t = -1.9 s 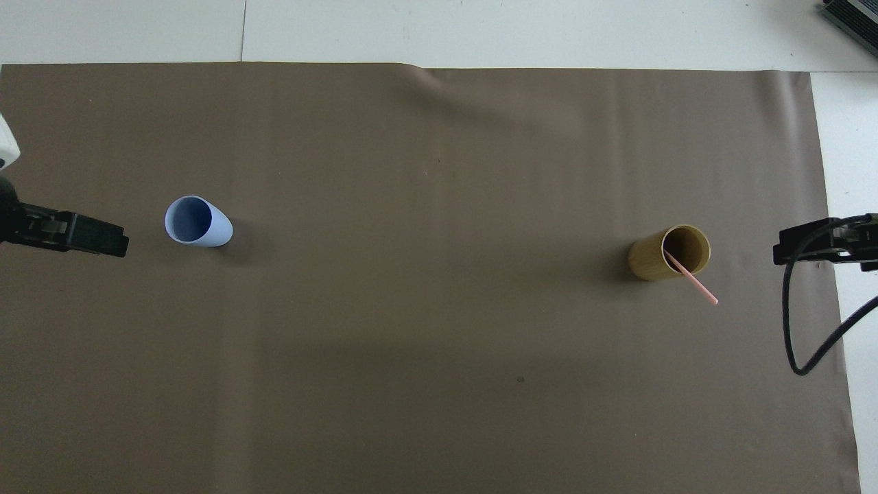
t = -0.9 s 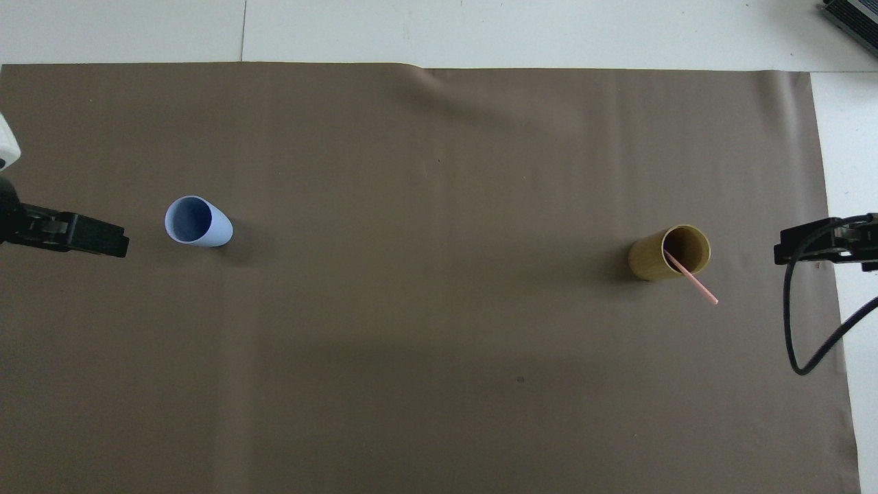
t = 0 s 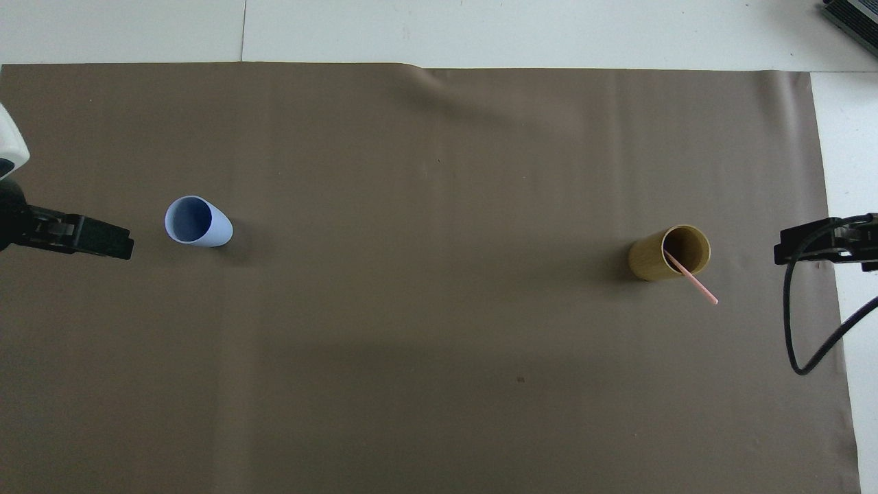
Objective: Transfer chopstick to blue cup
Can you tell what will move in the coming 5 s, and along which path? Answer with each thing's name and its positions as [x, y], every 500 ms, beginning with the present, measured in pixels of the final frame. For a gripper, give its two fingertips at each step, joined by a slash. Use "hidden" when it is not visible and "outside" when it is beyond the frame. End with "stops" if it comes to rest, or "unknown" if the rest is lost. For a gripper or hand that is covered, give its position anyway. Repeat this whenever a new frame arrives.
blue cup: [198, 221] [198, 221] [198, 221] [198, 221] [198, 221] [198, 221] [198, 221] [201, 221] [257, 226] [380, 259] [427, 289]
robot's left gripper: [123, 248]/[40, 237] [126, 255]/[44, 244] [126, 256]/[44, 245] [126, 256]/[44, 244] [155, 233]/[81, 224] [146, 217]/[83, 209] [180, 211]/[127, 205] [183, 222]/[165, 219] [237, 222]/[235, 222] [361, 258]/[358, 258] [414, 292]/[410, 292]

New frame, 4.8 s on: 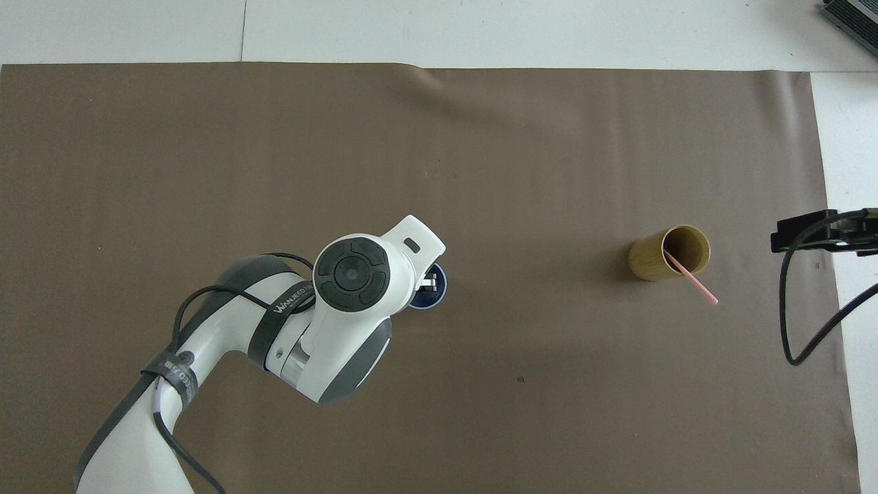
pink chopstick: [687, 273] [687, 273] [687, 273] [687, 273] [687, 273] [689, 272] [702, 269] [702, 271] [642, 287] [527, 312] [438, 318]
robot's left gripper: [400, 283]/[398, 283] [426, 284]/[397, 285] [382, 265]/[322, 266] [257, 231]/[188, 229] [111, 232]/[26, 225] [112, 244]/[28, 237] [111, 248]/[26, 240] [101, 246]/[16, 240] stops
robot's right gripper: [858, 246]/[778, 243] [809, 255]/[737, 253] [753, 270]/[691, 269] [734, 287]/[675, 285] [711, 293]/[684, 294] [700, 293]/[695, 293] [715, 290]/[710, 290] [739, 296]/[734, 295] [646, 321]/[639, 320] [521, 349]/[515, 346] [425, 342]/[420, 337]

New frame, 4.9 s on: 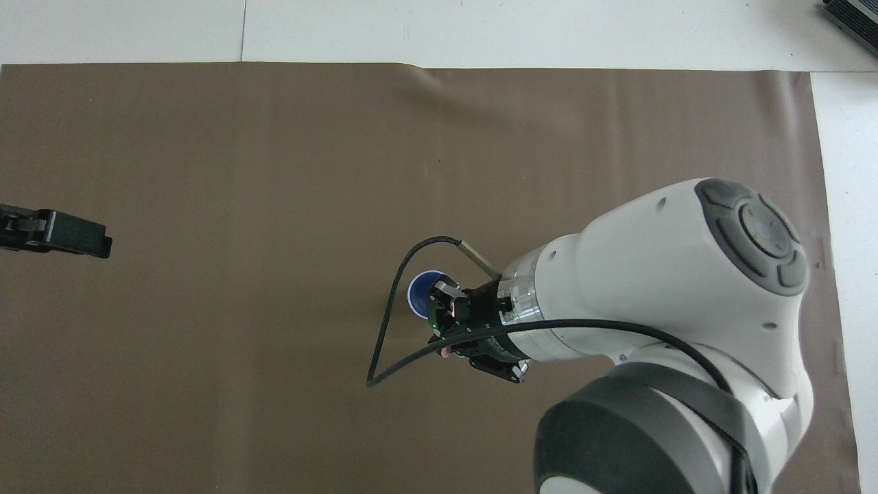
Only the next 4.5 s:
pink chopstick: [446, 320] [416, 314] [423, 315] stops
robot's right gripper: [440, 345]/[436, 341] [396, 339]/[392, 334] [412, 350]/[408, 345] [417, 342]/[412, 336] [446, 354]/[405, 311] [557, 297]/[493, 268] [713, 245]/[644, 232] [830, 253]/[751, 240] [848, 255]/[768, 243] [846, 252]/[765, 242]

